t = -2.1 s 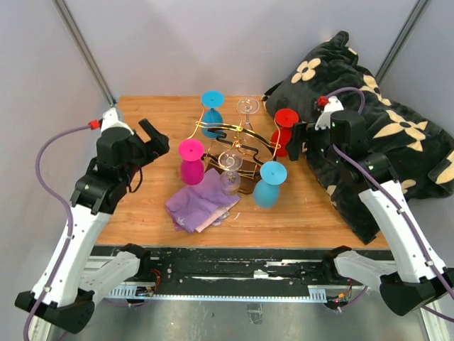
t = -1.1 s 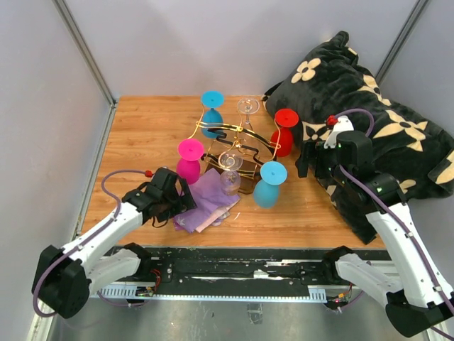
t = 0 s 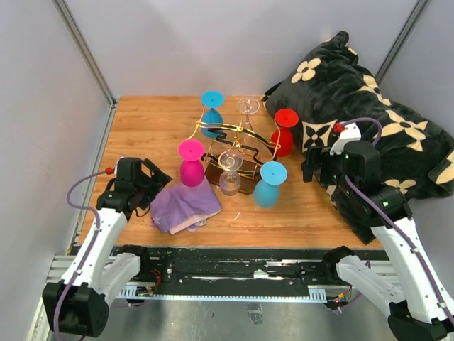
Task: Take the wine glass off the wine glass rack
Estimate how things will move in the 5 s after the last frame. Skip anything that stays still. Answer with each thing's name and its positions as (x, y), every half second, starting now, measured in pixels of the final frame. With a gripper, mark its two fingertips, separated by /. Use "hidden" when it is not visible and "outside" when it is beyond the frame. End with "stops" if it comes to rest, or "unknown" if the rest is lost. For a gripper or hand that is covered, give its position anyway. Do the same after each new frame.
purple cloth: (184, 205) (180, 202) (155, 190) (120, 179) (112, 176) stops
robot's left gripper: (155, 197)/(170, 179) (177, 217)/(194, 199) (147, 198)/(154, 176) (104, 188)/(109, 165) (102, 148)/(110, 125) (127, 131)/(140, 110) (130, 140)/(143, 121) (136, 144)/(148, 125) (139, 146)/(150, 127) stops
robot's right gripper: (303, 164)/(332, 161) (302, 165)/(331, 162) (303, 168)/(332, 165) (296, 167)/(324, 163) (296, 151)/(320, 154) (281, 162)/(288, 166) (281, 169)/(285, 171) (281, 171)/(284, 173) (280, 172)/(280, 173) (280, 167)/(281, 167) (280, 156)/(280, 157)

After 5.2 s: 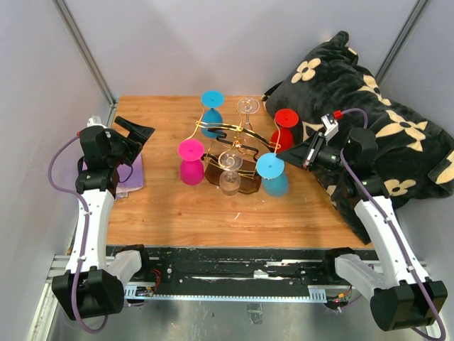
blue wine glass: (272, 175) (268, 178) (264, 175) (280, 170) (308, 173) (319, 197) (325, 195) (320, 195) (306, 204) (301, 215) (302, 207)
robot's left gripper: (141, 148)/(152, 129) (143, 149)/(154, 130) (144, 150)/(155, 131) (145, 153)/(156, 135) (145, 153)/(157, 135) (148, 156)/(159, 138) (150, 156)/(161, 138) (153, 159)/(163, 142) stops
robot's right gripper: (277, 154)/(278, 155) (276, 163)/(276, 163) (269, 154)/(269, 155) (293, 144)/(293, 144) (306, 158)/(307, 158) (307, 188)/(308, 187) (295, 196)/(296, 195) (287, 197)/(288, 196) (280, 200)/(280, 199) (270, 206)/(271, 205) (270, 204)/(274, 200)

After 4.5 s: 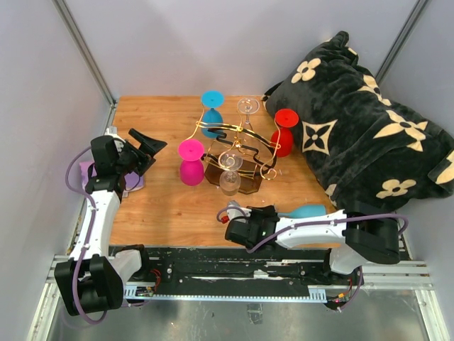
blue wine glass: (301, 215) (302, 207) (302, 201) (302, 197) (300, 196) (297, 188) (300, 189) (299, 193) (296, 196) (289, 197) (285, 202)
pink wine glass: (192, 162) (192, 162) (192, 162) (192, 163) (192, 162) (192, 161) (189, 159) (179, 149) (177, 145) stops
red wine glass: (284, 132) (284, 132) (284, 131) (284, 131) (283, 131) (283, 131) (282, 134) (278, 141) stops
blue wine glass: (212, 114) (212, 114) (212, 114) (211, 114) (211, 113) (211, 113) (212, 112) (216, 107) stops
clear wine glass: (230, 173) (230, 173) (231, 173) (231, 173) (230, 173) (230, 173) (227, 171) (218, 168) (213, 167) (208, 162) (208, 161)
robot's right gripper: (271, 206)/(271, 205) (270, 204)/(274, 199) (278, 206)/(288, 200) (268, 204)/(279, 199) (266, 198)/(278, 193) (274, 193)/(275, 193) (274, 200)/(275, 200) (278, 210)/(278, 210) (285, 215)/(285, 215) (280, 217)/(283, 213) (278, 225)/(281, 217)

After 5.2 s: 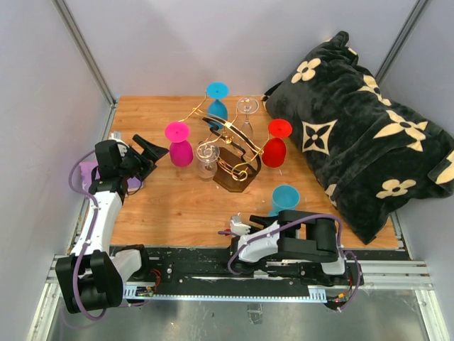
pink wine glass: (179, 144) (179, 144) (179, 144) (179, 144) (179, 144) (180, 143) (181, 144) (179, 146) (167, 147) (168, 143) (182, 139)
robot's left gripper: (156, 166)/(167, 150) (154, 169)/(166, 152) (149, 154)/(160, 143) (153, 136)/(162, 126) (166, 134)/(172, 125) (171, 130)/(172, 129) (169, 129)/(169, 129) (166, 133)/(169, 130) (164, 128)/(164, 128) (164, 124)/(164, 124) (177, 119)/(177, 119)
robot's right gripper: (276, 230)/(280, 216) (264, 241)/(273, 222) (215, 278)/(225, 253) (230, 253)/(242, 229) (247, 236)/(262, 215) (260, 228)/(277, 209) (263, 229)/(280, 210) stops

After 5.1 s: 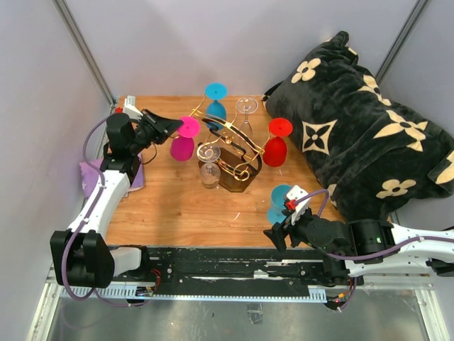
pink wine glass: (185, 139) (177, 150) (150, 150) (122, 137) (113, 126) (113, 121) (117, 119) (122, 119) (127, 118) (134, 117) (134, 119)
robot's left gripper: (181, 122)/(181, 122) (175, 132)/(176, 132) (150, 124)/(150, 124) (127, 117)/(128, 117) (129, 108)/(130, 107) (124, 110)/(125, 110) (137, 124)/(137, 124) (135, 129)/(135, 129) (141, 126)/(144, 129) (150, 119)/(156, 124) (156, 110)/(173, 118)

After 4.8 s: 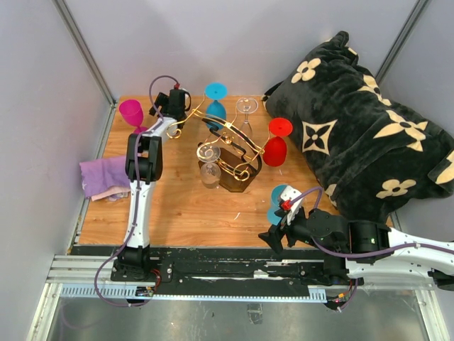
red wine glass: (277, 142) (277, 142) (277, 142) (277, 142) (277, 142) (277, 142) (277, 142) (285, 137) (286, 131) (283, 126) (279, 125)
robot's left gripper: (151, 112)/(166, 119) (161, 112)/(180, 117) (143, 73)/(164, 71) (164, 84)/(181, 82) (150, 62)/(167, 58) (164, 84)/(180, 81) (163, 90)/(179, 87) (160, 92)/(177, 89) (158, 93)/(175, 90) stops
robot's right gripper: (259, 233)/(274, 212) (258, 233)/(273, 212) (252, 231)/(268, 210) (252, 209)/(274, 193) (261, 152)/(285, 147) (287, 128)/(304, 130) (282, 127)/(291, 131) (284, 123)/(285, 123) (285, 119)/(285, 119) (283, 114)/(283, 114) (279, 115)/(279, 115)

